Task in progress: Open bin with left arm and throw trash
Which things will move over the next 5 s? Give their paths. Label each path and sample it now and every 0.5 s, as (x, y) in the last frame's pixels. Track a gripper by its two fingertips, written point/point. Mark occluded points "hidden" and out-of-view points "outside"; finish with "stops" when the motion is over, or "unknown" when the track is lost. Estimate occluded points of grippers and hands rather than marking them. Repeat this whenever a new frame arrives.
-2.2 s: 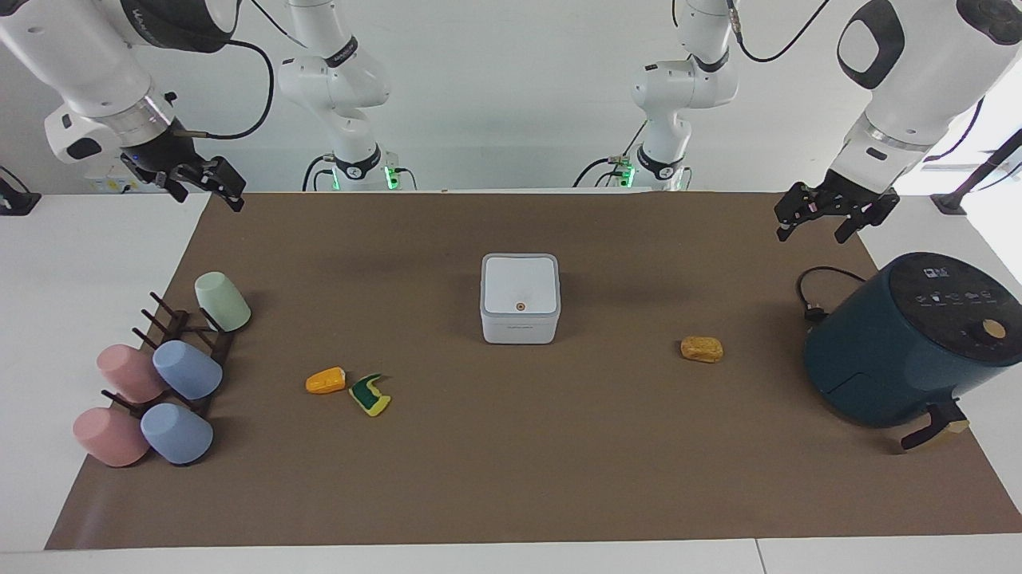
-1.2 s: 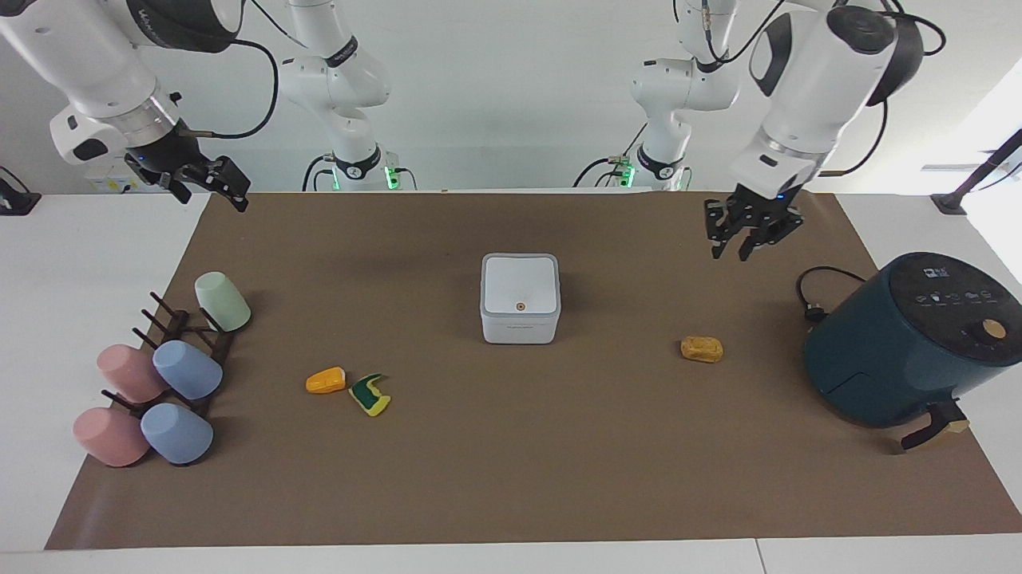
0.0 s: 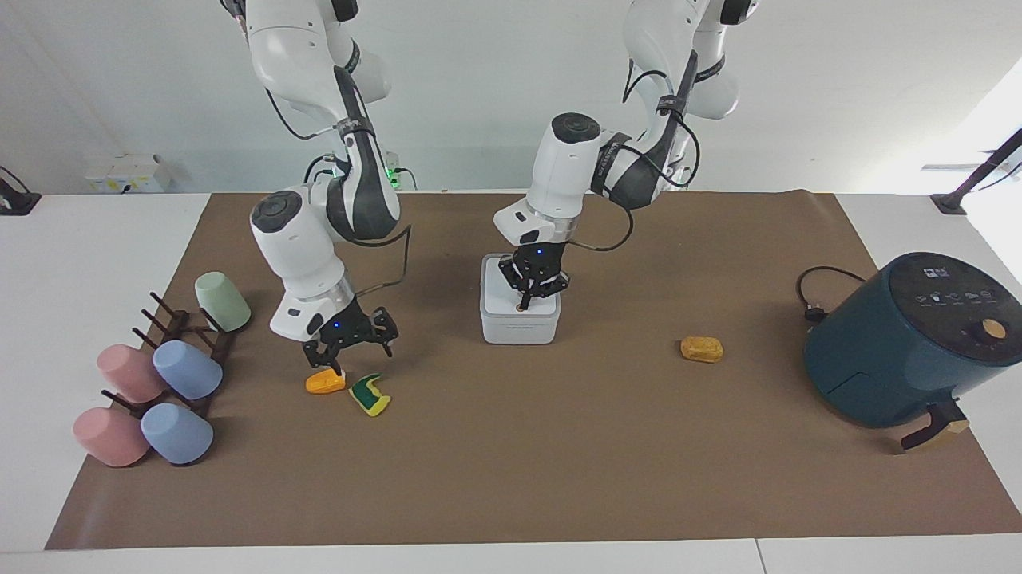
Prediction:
yellow and green sponge: (370, 395) (370, 395) (376, 392) (424, 359) (500, 309) (530, 293) stops
golden brown bread piece: (701, 349) (701, 349) (701, 349) (701, 349) (701, 349) (701, 349) (701, 349) (703, 349) (701, 346) (643, 321) (563, 288)
robot's left gripper: (524, 309)/(524, 309) (528, 300)/(529, 300) (588, 263)/(593, 264) (676, 255)/(719, 254) (750, 250)/(802, 249) (760, 269)/(812, 269) (722, 344)/(770, 344) (687, 348)/(730, 349) (689, 355)/(723, 354) (633, 323)/(668, 321) (531, 284)/(566, 286)
robot's right gripper: (342, 374)/(388, 357) (352, 401)/(395, 380) (365, 398)/(391, 384) (406, 372)/(408, 371) (520, 294)/(522, 294) (521, 289)/(531, 289) (496, 286)/(540, 290) (383, 336)/(432, 333) (329, 355)/(376, 342) (301, 362)/(347, 360) (321, 364)/(357, 377)

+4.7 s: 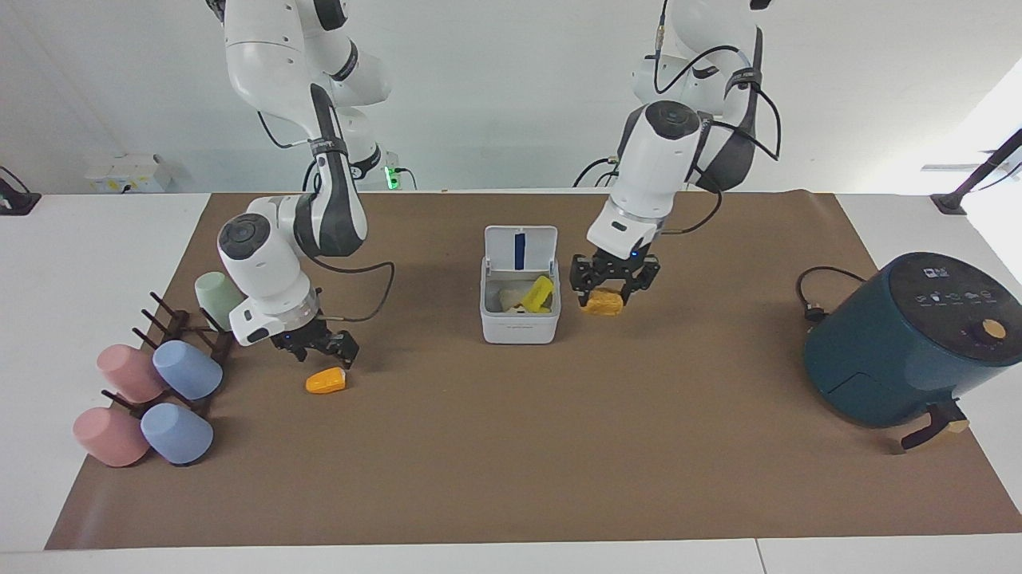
golden brown bread piece: (602, 303) (533, 276) (508, 290) stops
orange food piece: (326, 381) (326, 381) (326, 381) (324, 376) (327, 375) (375, 359) (511, 290) (524, 295) (541, 297) stops
robot's left gripper: (584, 305)/(620, 305) (513, 276)/(548, 280) (515, 274)/(559, 277) (631, 276)/(678, 276) (733, 257)/(784, 260) (785, 226)/(840, 229) (796, 215)/(852, 219) (790, 208)/(845, 210) stops
robot's right gripper: (305, 359)/(347, 366) (321, 372)/(354, 387) (326, 374)/(356, 392) (324, 370)/(354, 388) (323, 371)/(344, 382) (377, 355)/(393, 359) (505, 290)/(523, 294) (506, 284)/(534, 290) (445, 279)/(491, 292) (313, 214)/(368, 223) (230, 219)/(285, 224)

